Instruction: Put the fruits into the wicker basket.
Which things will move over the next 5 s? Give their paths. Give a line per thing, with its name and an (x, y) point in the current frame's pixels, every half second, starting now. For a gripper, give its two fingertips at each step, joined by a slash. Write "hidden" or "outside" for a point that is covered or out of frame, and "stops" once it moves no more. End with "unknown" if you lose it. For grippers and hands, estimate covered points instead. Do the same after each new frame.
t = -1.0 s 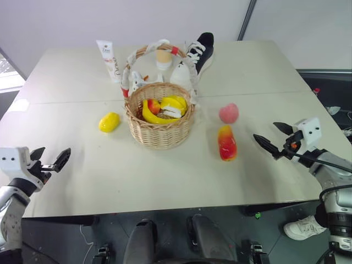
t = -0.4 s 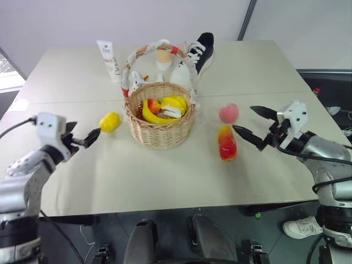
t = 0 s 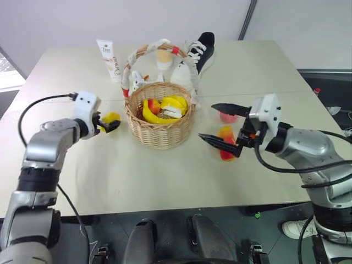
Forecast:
yellow lemon: (109, 122) (111, 121) (101, 108) (141, 115) (167, 122) (167, 122) (167, 122) (168, 122) (171, 122) (171, 122) (168, 122)
pink peach: (229, 113) (229, 113) (233, 114) (231, 114) (229, 113) (232, 109) (210, 99) (158, 98) (151, 118) (148, 118) (146, 119)
red and yellow mango: (227, 143) (227, 143) (231, 144) (229, 143) (228, 143) (228, 143) (228, 143) (229, 143) (232, 145) (229, 144) (215, 133)
left gripper: (120, 122)/(101, 113) (120, 123)/(105, 116) (117, 112)/(97, 101) (157, 109)/(139, 94) (181, 117)/(166, 97) (176, 120)/(160, 101) (161, 121)/(145, 101) (147, 122)/(130, 103) (158, 123)/(141, 103) (178, 127)/(164, 104) (165, 126)/(150, 105)
right gripper: (198, 134)/(211, 106) (188, 145)/(199, 115) (186, 144)/(197, 114) (210, 126)/(226, 108) (224, 114)/(243, 106) (222, 111)/(240, 103) (200, 104)/(219, 93) (158, 104)/(176, 86) (195, 122)/(210, 102) (221, 142)/(240, 139) (207, 137)/(222, 129)

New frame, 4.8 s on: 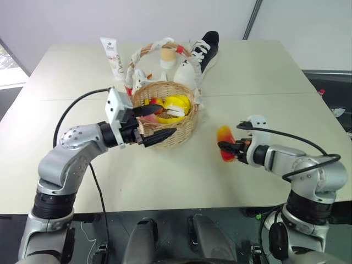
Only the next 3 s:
red and yellow mango: (226, 144) (197, 116) (162, 103) (160, 106) (160, 109) (200, 103) (259, 92)
wicker basket with handle: (163, 102) (158, 102) (163, 102) (161, 102) (161, 103) (205, 97) (267, 87)
left gripper: (177, 129)/(163, 107) (147, 121)/(131, 103) (146, 123)/(129, 104) (155, 122)/(139, 103) (161, 122)/(146, 103) (168, 122)/(153, 103) (178, 118)/(163, 99)
right gripper: (217, 144)/(234, 141) (191, 127)/(204, 109) (155, 107)/(171, 91) (170, 100)/(188, 88) (184, 94)/(199, 87) (234, 90)/(241, 88) (299, 90)/(305, 87)

